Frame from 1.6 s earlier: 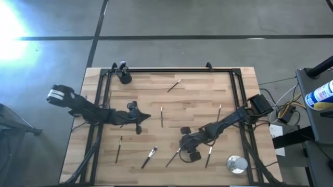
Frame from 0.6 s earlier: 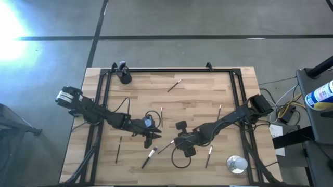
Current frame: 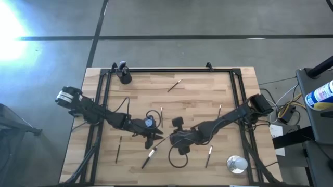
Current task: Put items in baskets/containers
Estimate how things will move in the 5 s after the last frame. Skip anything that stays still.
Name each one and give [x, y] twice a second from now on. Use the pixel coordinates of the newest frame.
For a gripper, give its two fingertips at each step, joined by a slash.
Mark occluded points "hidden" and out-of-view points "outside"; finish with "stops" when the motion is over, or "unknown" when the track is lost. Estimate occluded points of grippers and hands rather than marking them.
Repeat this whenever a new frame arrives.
thin black makeup brush: [162, 141] [159, 138] [157, 136] hidden hidden hidden hidden [124, 71] stops
robot's left gripper: [163, 134]/[163, 138] [168, 137]/[168, 140] [163, 127]/[163, 127] [147, 84]/[147, 84] [123, 55]/[124, 55] [123, 60]/[123, 60] [121, 63]/[124, 63] [129, 70]/[130, 71] [142, 102]/[142, 102] [132, 120]/[132, 120] [122, 138]/[122, 139]

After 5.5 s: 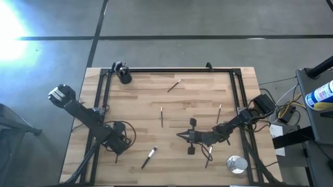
thin dark-tipped makeup brush: [119, 150] [116, 150] hidden hidden hidden hidden [123, 67] [125, 70] stops
robot's left gripper: [120, 137]/[122, 138] [121, 138]/[122, 138] [129, 133]/[129, 133] [137, 110]/[137, 110] [144, 74]/[144, 74] [123, 48]/[123, 48] [119, 58]/[119, 58] [121, 63]/[122, 63] [125, 61]/[127, 62] [140, 84]/[140, 85] [145, 100]/[145, 100]
robot's right gripper: [177, 135]/[177, 135] [177, 135]/[177, 135] [177, 135]/[177, 135] [177, 135]/[177, 135] [176, 135]/[176, 134] [176, 135]/[176, 134] [176, 135]/[176, 135] [176, 135]/[176, 135] [176, 135]/[176, 135] [176, 133]/[176, 133] [185, 133]/[185, 133]

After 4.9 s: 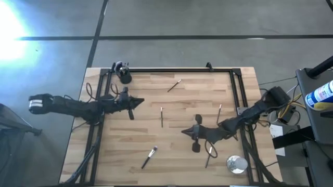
black and silver makeup brush: [209, 157] [209, 157] hidden hidden hidden hidden hidden hidden hidden [161, 127] [160, 128]
robot's left gripper: [144, 99]/[144, 99] [146, 99]/[146, 99] [146, 100]/[146, 100] [146, 100]/[146, 100] [146, 100]/[146, 100] [146, 101]/[146, 101] [146, 106]/[146, 106] [151, 113]/[151, 117] [155, 120]/[154, 124] [161, 122]/[160, 126] [160, 125]/[159, 129]
robot's right gripper: [182, 132]/[182, 132] [200, 139]/[200, 139] [212, 147]/[214, 146] [210, 148]/[214, 147] [208, 147]/[210, 146] [203, 145]/[204, 145] [174, 136]/[174, 136] [162, 127]/[162, 127] stops

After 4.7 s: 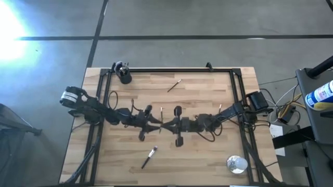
black and silver makeup brush: [161, 127] [160, 128] [159, 129] [160, 128] [155, 118] hidden hidden hidden [125, 71] stops
robot's left gripper: [163, 124]/[162, 128] [157, 123]/[155, 127] [161, 128]/[159, 132] [164, 128]/[163, 129] [161, 120]/[161, 121] [143, 80]/[143, 80] [123, 57]/[124, 58] [127, 65]/[128, 66] [130, 69]/[132, 70] [146, 106]/[146, 107] [146, 131]/[146, 131]
robot's right gripper: [161, 125]/[161, 125] [161, 126]/[161, 125] [161, 126]/[161, 126] [160, 127]/[160, 127] [162, 126]/[162, 122] [168, 123]/[168, 123] [168, 123]/[168, 123] [168, 124]/[168, 124] [168, 121]/[168, 121] [170, 122]/[170, 122] [174, 127]/[174, 127]

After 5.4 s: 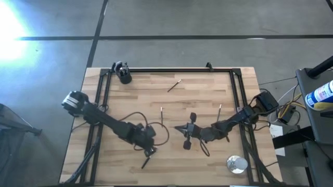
thick black and silver makeup brush: [149, 157] [149, 157] [149, 157] [149, 155] [146, 151] hidden hidden hidden hidden hidden hidden
robot's left gripper: [151, 141]/[152, 143] [153, 146]/[155, 150] [156, 147]/[158, 152] [152, 147]/[153, 148] [153, 142]/[153, 142] [155, 136]/[155, 136] [156, 134]/[156, 135] [156, 137]/[160, 141] [157, 135]/[158, 136] [183, 132]/[183, 132] [195, 131]/[195, 131]
robot's right gripper: [174, 127]/[175, 127] [175, 127]/[175, 127] [175, 127]/[175, 127] [175, 129]/[175, 128] [175, 130]/[175, 130] [174, 133]/[174, 133] [183, 128]/[183, 128] [186, 129]/[186, 129] [187, 132]/[187, 132] [191, 134]/[191, 134] [188, 137]/[187, 132]

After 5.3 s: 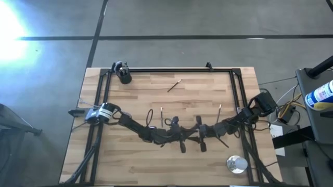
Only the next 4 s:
thick black and silver makeup brush: [191, 133] [191, 133] [192, 132] [193, 130] [189, 134] [185, 137] [183, 139] [183, 139] [183, 135]
robot's left gripper: [196, 131]/[196, 131] [195, 131]/[195, 131] [184, 131]/[186, 135] [180, 132]/[182, 135] [180, 132]/[181, 135] [179, 133]/[181, 136] [180, 139]/[181, 143] [181, 141]/[181, 143] [180, 137]/[180, 138]
robot's right gripper: [185, 138]/[184, 133] [186, 136]/[185, 135] [189, 134]/[188, 133] [187, 134]/[187, 133] [185, 136]/[185, 134] [185, 138]/[184, 136] [183, 142]/[183, 141] [182, 142]/[182, 140] [192, 138]/[191, 131]

